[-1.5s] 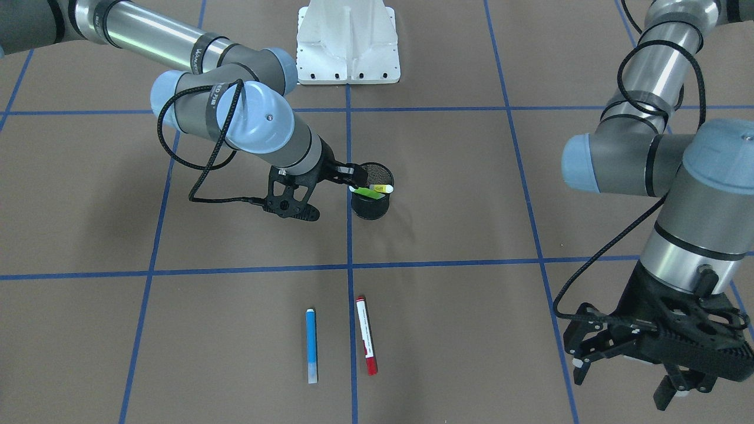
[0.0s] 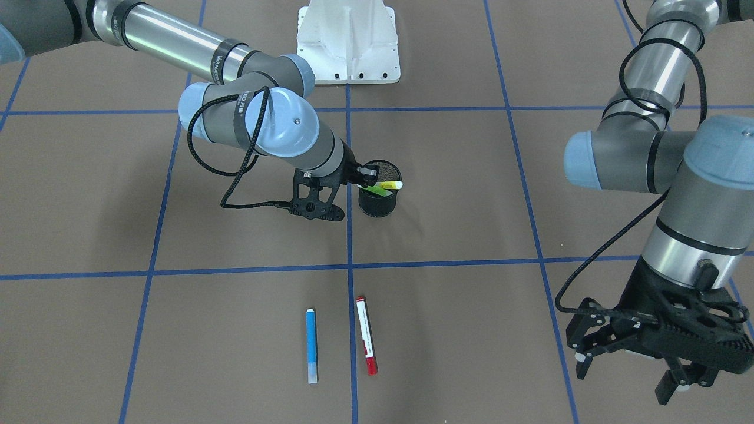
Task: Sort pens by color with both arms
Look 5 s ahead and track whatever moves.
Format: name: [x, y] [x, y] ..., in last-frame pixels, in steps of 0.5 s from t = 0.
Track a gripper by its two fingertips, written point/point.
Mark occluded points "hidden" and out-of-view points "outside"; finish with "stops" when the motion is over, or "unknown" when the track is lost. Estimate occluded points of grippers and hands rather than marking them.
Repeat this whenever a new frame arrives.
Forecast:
green marker: [377, 191] [377, 191] [377, 191] [377, 191] [377, 191] [376, 191] [378, 187] [379, 183] [360, 172] [350, 206] [351, 250]
robot's right gripper: [367, 185]/[348, 182] [373, 193]/[353, 191] [377, 192]/[358, 189] [376, 191]/[356, 188] [377, 190]/[355, 187] [376, 187]/[358, 184] [369, 183]/[361, 182] [370, 177]/[362, 176] [352, 160]/[343, 160] [334, 180]/[324, 180] [351, 255]/[340, 255]

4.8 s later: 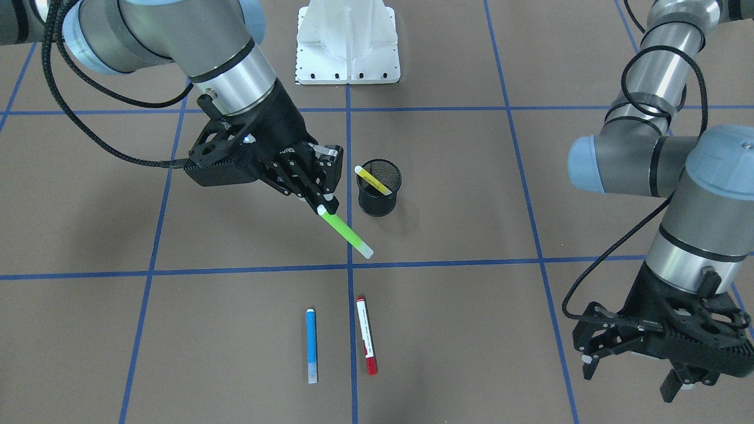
green marker: [345, 232] [360, 275] [374, 317] [389, 360] [393, 354] [397, 348] [396, 341] stops
robot's left gripper: [662, 397]/[589, 376] [668, 394]/[598, 375] [671, 389]/[602, 373] [671, 390]/[604, 376] [670, 391]/[603, 377] [670, 391]/[604, 378] [658, 388]/[593, 375] [589, 370]/[529, 356] [510, 304]/[456, 279] [441, 249]/[398, 218] [395, 220]/[363, 188]
robot's right gripper: [337, 220]/[327, 220] [364, 297]/[353, 298] [381, 331]/[370, 331] [392, 335]/[381, 335] [398, 338]/[387, 338] [401, 334]/[390, 334] [436, 320]/[389, 326] [382, 348]/[322, 358] [276, 365]/[217, 372] [198, 365]/[144, 362] [171, 361]/[122, 353]

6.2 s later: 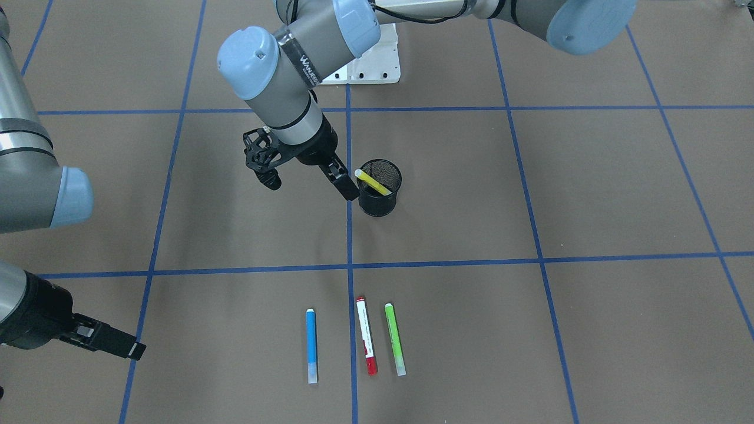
yellow marker: [375, 183] [375, 183] [375, 183] [375, 183] [375, 183] [375, 181] [375, 175] [371, 166] [366, 152] [377, 190] [393, 240]
robot's left gripper: [354, 196]/[334, 166] [358, 185]/[340, 156] [362, 180]/[346, 154] [363, 181]/[352, 161] [365, 179]/[356, 165] [364, 175]/[360, 168] [364, 171]/[360, 165] [353, 160]/[349, 154] [353, 139]/[349, 134] [360, 137]/[354, 131] [380, 204]/[372, 200]

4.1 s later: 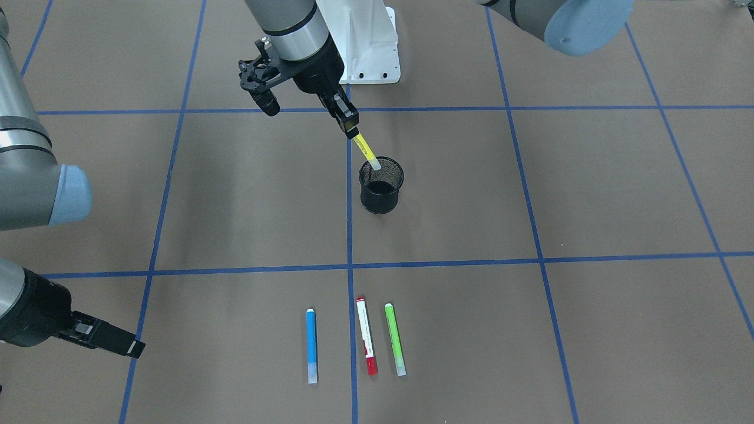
yellow marker: [365, 150] [381, 200] [396, 251] [411, 301] [444, 348] [451, 364] [442, 363] [434, 361] [429, 357] [424, 353] [419, 350]
robot's left gripper: [354, 136]/[349, 130] [364, 146]/[357, 140] [385, 218]/[376, 213] [416, 277]/[405, 274] [447, 328]/[436, 327] [460, 339]/[449, 340] [440, 337]/[430, 337] [436, 338]/[424, 338] [451, 329]/[401, 331] [462, 338]/[407, 338] [450, 335]/[395, 327]
robot's right gripper: [140, 351]/[98, 339] [141, 351]/[98, 339] [142, 350]/[98, 339] [142, 352]/[98, 341] [144, 350]/[99, 340] [144, 349]/[99, 339] [143, 350]/[98, 340] [143, 351]/[98, 341] [133, 349]/[86, 342] [132, 334]/[78, 339] [108, 316]/[57, 317]

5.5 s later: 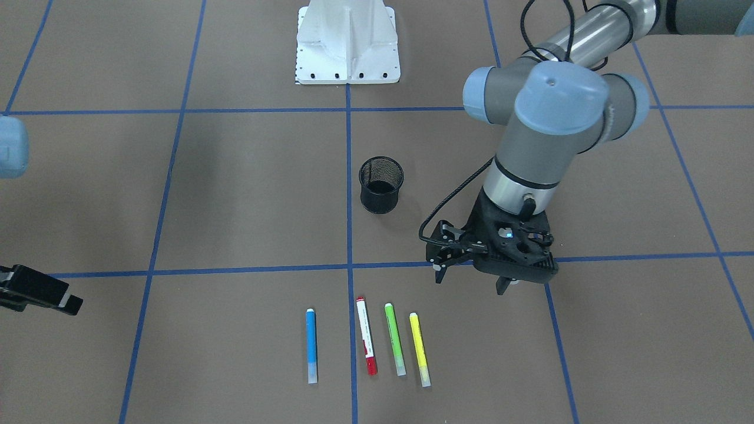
robot's left gripper: [498, 289]/[442, 279] [578, 256]/[526, 249] [682, 264]/[628, 251] [727, 227]/[675, 229] outside/[719, 202] outside outside outside outside outside outside
robot's right gripper: [76, 308]/[27, 306] outside outside outside outside outside outside outside stops

